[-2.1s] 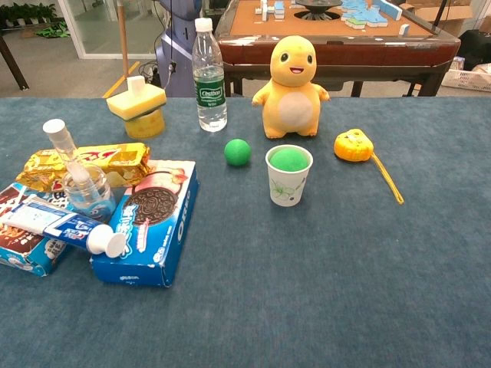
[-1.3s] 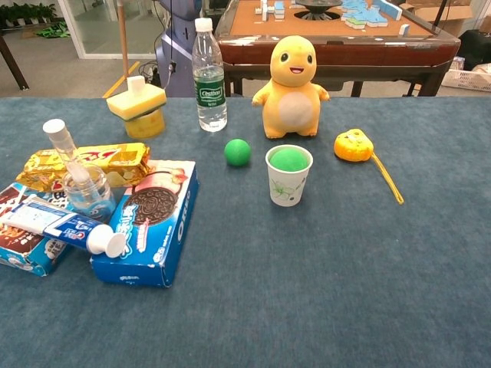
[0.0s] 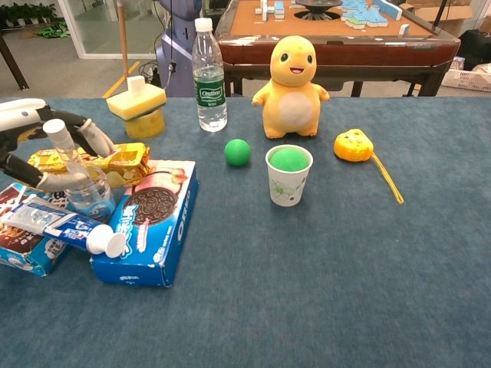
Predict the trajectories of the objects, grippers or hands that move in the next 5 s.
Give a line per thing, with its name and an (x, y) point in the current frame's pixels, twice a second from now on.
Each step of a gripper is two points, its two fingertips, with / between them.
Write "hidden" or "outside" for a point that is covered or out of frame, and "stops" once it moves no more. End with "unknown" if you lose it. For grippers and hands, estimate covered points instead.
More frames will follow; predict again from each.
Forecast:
clear test tube with white stopper: (74, 166) (74, 166) (78, 165) (77, 152) (59, 115) (40, 84) (40, 83) (44, 87) (43, 80) (35, 69) (24, 73)
robot gripper: (86, 178)/(107, 154) (82, 182)/(94, 166) (83, 180)/(92, 162) (82, 168)/(88, 151) (62, 122)/(69, 112) (31, 73)/(42, 67) (26, 66)/(41, 61) (36, 77)/(47, 69) (31, 68)/(41, 61) (17, 46)/(28, 43) (7, 51)/(16, 48)

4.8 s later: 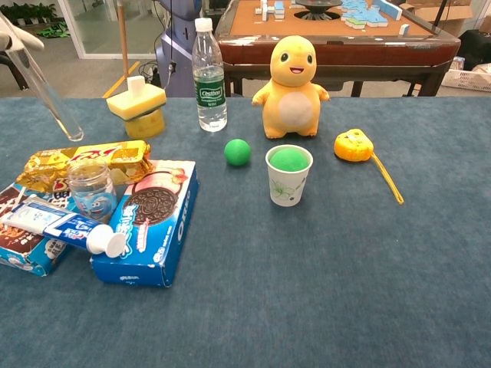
clear test tube with white stopper: (28, 67) (19, 80) (15, 84) (18, 86) (18, 86) (13, 93) (15, 89) (14, 93) (22, 70) (33, 81) (41, 99)
robot gripper: (9, 41)/(20, 40) (3, 62)/(12, 58) (0, 53)/(1, 51) (0, 48)/(0, 46) (0, 54)/(1, 52) (0, 58)/(0, 56) (0, 54)/(0, 51) (0, 61)/(1, 58) (0, 38)/(0, 35) (14, 56)/(19, 51) (24, 78)/(31, 71)

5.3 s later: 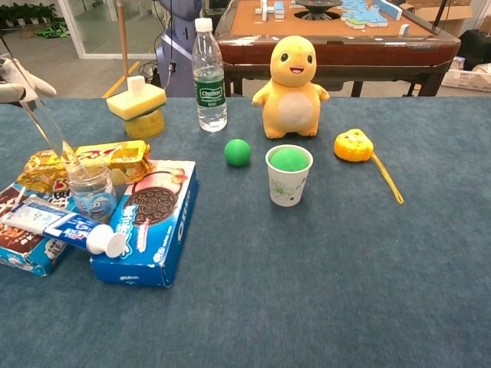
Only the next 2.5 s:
clear test tube with white stopper: (41, 114) (44, 134) (48, 140) (57, 159) stops
robot gripper: (22, 92)/(30, 84) (31, 119)/(40, 111) (46, 143)/(54, 131) (53, 162)/(77, 132) (0, 140)/(27, 101) outside

